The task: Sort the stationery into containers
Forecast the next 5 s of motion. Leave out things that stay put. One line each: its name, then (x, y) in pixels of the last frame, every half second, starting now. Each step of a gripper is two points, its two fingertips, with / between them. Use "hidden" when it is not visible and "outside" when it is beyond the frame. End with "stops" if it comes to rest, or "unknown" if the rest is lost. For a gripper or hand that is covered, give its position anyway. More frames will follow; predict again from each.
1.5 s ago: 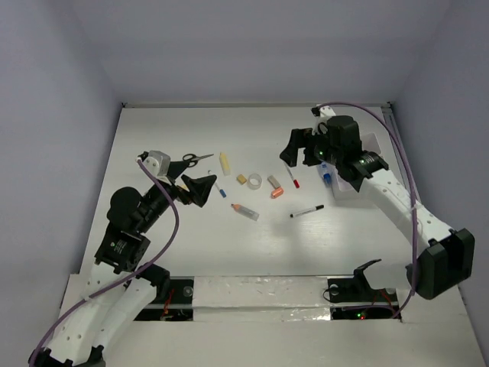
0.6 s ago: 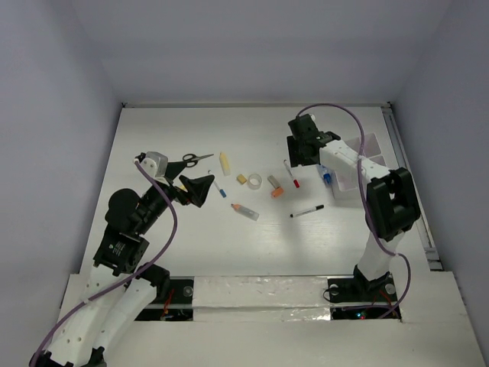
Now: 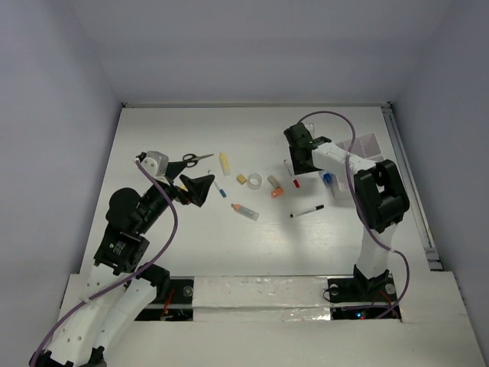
clear bottle with blue cap: (324, 172) (321, 171) (317, 169) (311, 168) (290, 168) (271, 175) (262, 186) (259, 187) (257, 186) (252, 176) (245, 167)
robot's left gripper: (187, 161)/(214, 174) (189, 162)/(215, 173) (190, 162)/(216, 173) (190, 162)/(216, 173) (200, 160)/(223, 166) (224, 156)/(238, 154) (242, 166)/(251, 162) (248, 173)/(253, 171) (248, 173)/(252, 172) (241, 163)/(244, 161) (232, 156)/(234, 154)
robot's right gripper: (306, 171)/(322, 167) (313, 170)/(328, 168) (313, 170)/(325, 169) (316, 168)/(323, 168) (293, 164)/(301, 162) (266, 182)/(271, 177) (257, 192)/(261, 187) (254, 191)/(258, 185) (253, 190)/(257, 184) (250, 187)/(259, 175) (250, 185)/(258, 173)

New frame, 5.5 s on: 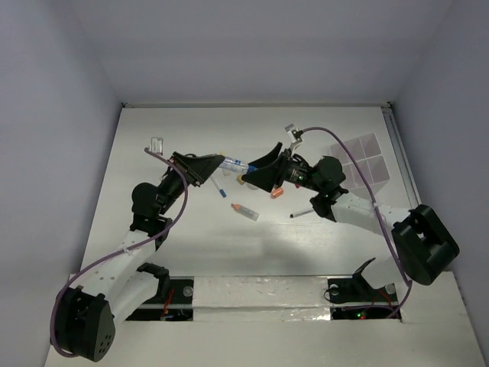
clear bottle with blue cap: (238, 166) (235, 164) (233, 166) (232, 165) (233, 168) (234, 174) (252, 166) (320, 137) (358, 138) (372, 147) (373, 147)
robot's left gripper: (221, 155)/(222, 155) (219, 153)/(220, 154) (218, 154)/(219, 154) (216, 153)/(217, 154) (218, 156)/(219, 156) (219, 167)/(219, 167) (217, 175)/(226, 177) (205, 172)/(226, 185) (205, 191)/(226, 210) stops
robot's right gripper: (242, 175)/(243, 166) (238, 169)/(237, 162) (233, 169)/(233, 165) (232, 171)/(233, 164) (236, 171)/(236, 167) (237, 176)/(240, 171) (245, 163)/(250, 158) (317, 136)/(326, 136) (367, 143)/(377, 144) (370, 145)/(379, 146) (372, 146)/(381, 147)

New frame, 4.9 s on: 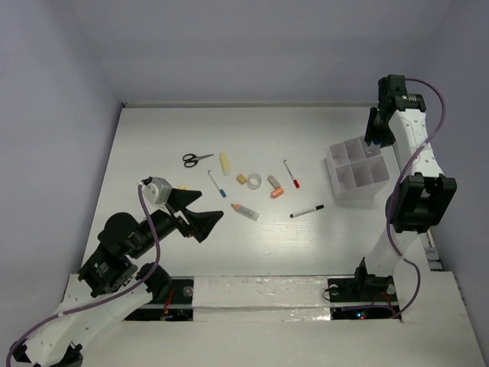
clear tape roll: (254, 181) (254, 181) (254, 181) (254, 181) (254, 181) (256, 171) hidden hidden hidden (355, 156) hidden
robot's left gripper: (202, 192)/(224, 211) (202, 192)/(223, 210) (203, 191)/(225, 208) (200, 185)/(224, 199) (198, 183)/(223, 195) (198, 183)/(223, 195) (195, 184)/(220, 197) (197, 185)/(221, 200) stops
robot's right gripper: (372, 145)/(381, 146) (370, 146)/(384, 148) (362, 126)/(368, 127) (271, 162)/(275, 161) (255, 177)/(260, 175) (257, 171)/(257, 171) (347, 123)/(347, 123) (359, 142)/(359, 142) (364, 147)/(364, 147) (361, 149)/(367, 150) (353, 141)/(361, 142)

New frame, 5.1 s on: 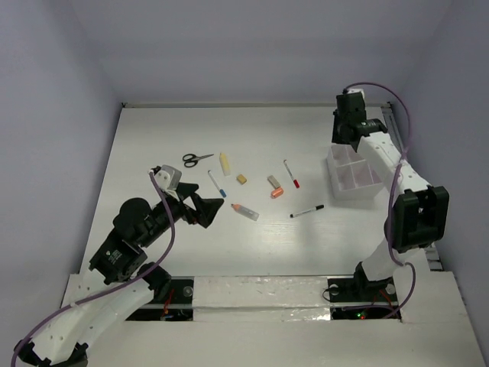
grey eraser: (274, 181) (274, 180) (274, 179) (296, 151) (336, 149) hidden hidden hidden hidden hidden hidden
small tan eraser: (241, 179) (241, 179) (241, 179) (241, 179) (241, 179) (241, 179) (241, 179) (242, 183) (243, 190) hidden hidden
robot's right gripper: (338, 138)/(344, 138) (264, 174)/(273, 171) (270, 179)/(273, 178) (296, 145)/(299, 145) (337, 143)/(341, 143) (338, 150)/(349, 150) (271, 154)/(281, 151) (237, 179)/(246, 174) (251, 167)/(251, 167) (241, 181)/(251, 175) (240, 197)/(248, 189)

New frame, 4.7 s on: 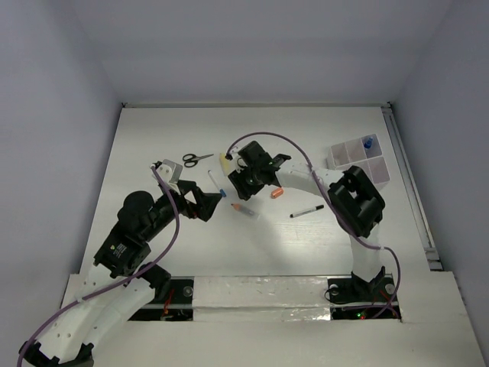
robot's left gripper: (196, 182)/(222, 194) (196, 182)/(222, 194) (196, 182)/(222, 193) (196, 182)/(222, 193) (198, 182)/(224, 192) (202, 181)/(228, 189) (203, 173)/(229, 179) (204, 172)/(230, 175) (204, 166)/(220, 161) (178, 157)/(186, 152) (179, 160)/(184, 157)
robot's right gripper: (240, 197)/(249, 189) (243, 192)/(244, 191) (285, 161)/(289, 160) (337, 150)/(341, 150) (339, 153)/(343, 154) (333, 152)/(348, 153) (326, 140)/(341, 141) (333, 146)/(335, 147) (282, 170)/(282, 170) (275, 176)/(277, 175) (272, 177)/(274, 176)

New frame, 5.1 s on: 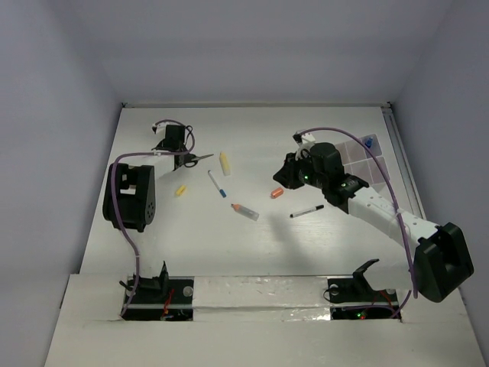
black-handled scissors: (196, 159) (195, 156) (192, 143) (212, 142) (233, 142) (238, 164) (243, 167) (246, 168) (249, 170) (269, 160) (322, 144)
robot's left gripper: (178, 161)/(184, 158) (181, 157)/(183, 155) (178, 149)/(179, 149) (196, 141)/(197, 141) (217, 139)/(218, 139) (222, 154)/(223, 154) (227, 155)/(229, 156) (231, 156)/(232, 156) (229, 155)/(231, 156) (209, 141)/(231, 148) (202, 145)/(228, 153)
robot's right gripper: (272, 177)/(274, 176) (272, 177)/(274, 176) (272, 177)/(277, 175) (260, 182)/(273, 175) (244, 165)/(255, 151) (244, 132)/(254, 121) (238, 159)/(243, 154) (234, 163)/(237, 161) (235, 162)/(235, 162) (254, 154)/(254, 154) (323, 131)/(323, 131)

